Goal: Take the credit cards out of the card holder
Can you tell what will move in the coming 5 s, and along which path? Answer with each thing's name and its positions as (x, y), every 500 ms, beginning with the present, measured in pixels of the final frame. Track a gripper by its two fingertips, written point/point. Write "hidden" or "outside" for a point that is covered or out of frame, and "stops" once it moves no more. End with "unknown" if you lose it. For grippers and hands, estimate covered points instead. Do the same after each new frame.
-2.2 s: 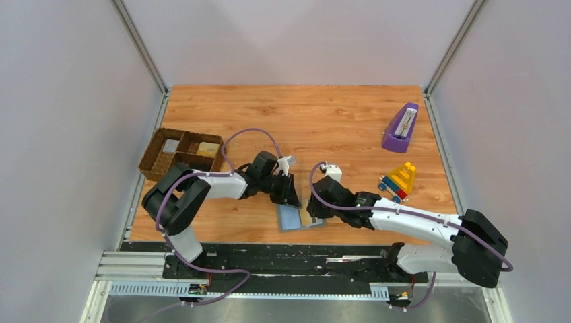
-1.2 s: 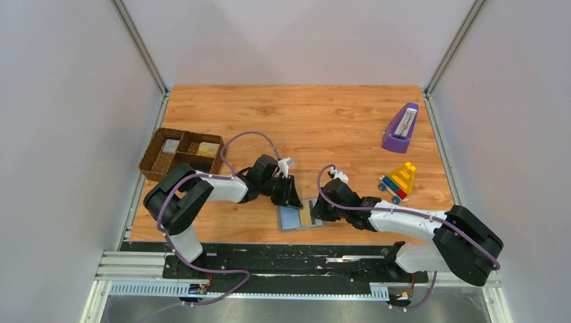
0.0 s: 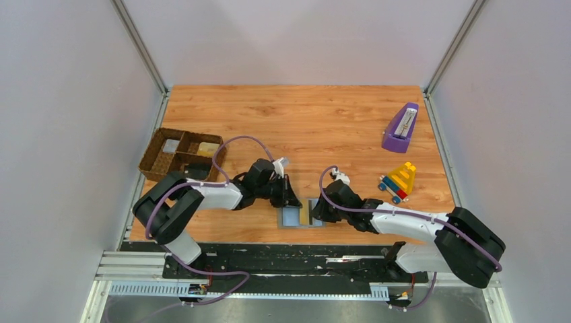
gold credit card: (306, 212) (298, 209) (297, 195) (296, 191) (296, 188) (297, 186) (298, 189) (305, 183) (317, 174) (315, 177) (310, 200)
robot's left gripper: (302, 206)/(302, 206) (292, 202)/(292, 202) (291, 188)/(291, 188) (290, 184)/(290, 184) (288, 184)/(288, 184) (279, 184)/(287, 178) (281, 176)/(288, 182) (285, 178)/(291, 186) (296, 172)/(302, 174) (305, 169)/(305, 169) (301, 181)/(301, 181)
robot's right gripper: (312, 214)/(314, 214) (312, 212)/(316, 212) (300, 210)/(307, 199) (297, 210)/(305, 196) (301, 196)/(302, 195) (301, 193)/(301, 193) (305, 199)/(305, 199) (312, 191)/(312, 191) (320, 184)/(320, 184) (316, 188)/(317, 188) (318, 189)/(326, 184)

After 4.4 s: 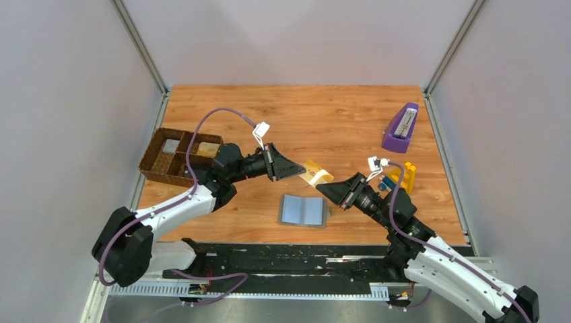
gold credit card: (316, 174) (310, 197) (306, 218) (305, 213) (307, 198) (313, 177) (318, 171) (321, 170) (321, 170) (314, 167) (310, 176)
robot's left gripper: (305, 169)/(305, 169) (302, 179)/(302, 179) (300, 205)/(300, 205) (301, 202)/(301, 205) (286, 175)/(290, 177) (286, 171)/(289, 170) (299, 170)/(301, 167) (307, 174)/(308, 170) (310, 172)/(310, 172) (300, 167)/(300, 167) (297, 176)/(297, 176)
robot's right gripper: (317, 186)/(317, 186) (319, 190)/(327, 185) (302, 202)/(306, 196) (302, 205)/(302, 205) (307, 186)/(307, 186) (324, 167)/(324, 167) (329, 166)/(329, 166) (333, 164)/(333, 164) (332, 166)/(332, 166) (331, 170)/(335, 174) (319, 170)/(329, 168)

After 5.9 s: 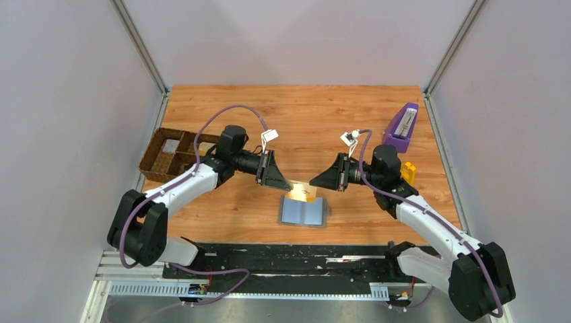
gold credit card: (302, 192) (301, 183) (279, 162) (233, 139) (209, 142) (206, 144) (207, 147) stops
robot's left gripper: (290, 188)/(290, 189) (290, 182)/(291, 183) (272, 160)/(272, 160) (222, 138)/(222, 138) (198, 140)/(198, 140) (199, 144)/(199, 144) (201, 146)/(201, 146) (203, 148)/(203, 148) (200, 148)/(204, 146) (198, 145)/(204, 142) (204, 122)/(211, 120)
robot's right gripper: (310, 181)/(310, 181) (313, 174)/(313, 174) (315, 176)/(319, 175) (318, 188)/(325, 184) (317, 194)/(325, 189) (316, 194)/(325, 189) (315, 192)/(325, 188) (315, 190)/(325, 187) (315, 189)/(326, 186) (316, 187)/(330, 187) (322, 176)/(340, 179)

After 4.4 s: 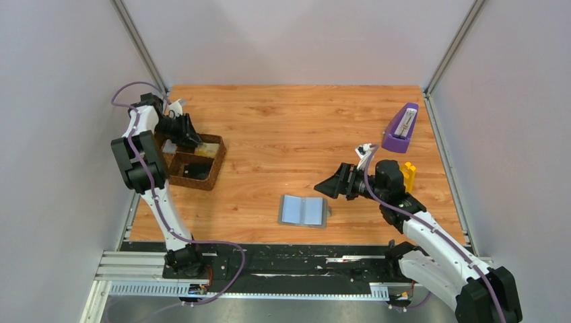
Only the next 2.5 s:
robot's left gripper: (198, 145)/(204, 143) (202, 127)/(208, 124) (221, 131)/(229, 130) (251, 169)/(262, 174) (244, 167)/(261, 175) (243, 167)/(260, 175)
robot's right gripper: (315, 186)/(328, 186) (322, 176)/(339, 179) (329, 172)/(349, 176) (336, 174)/(356, 179) stops

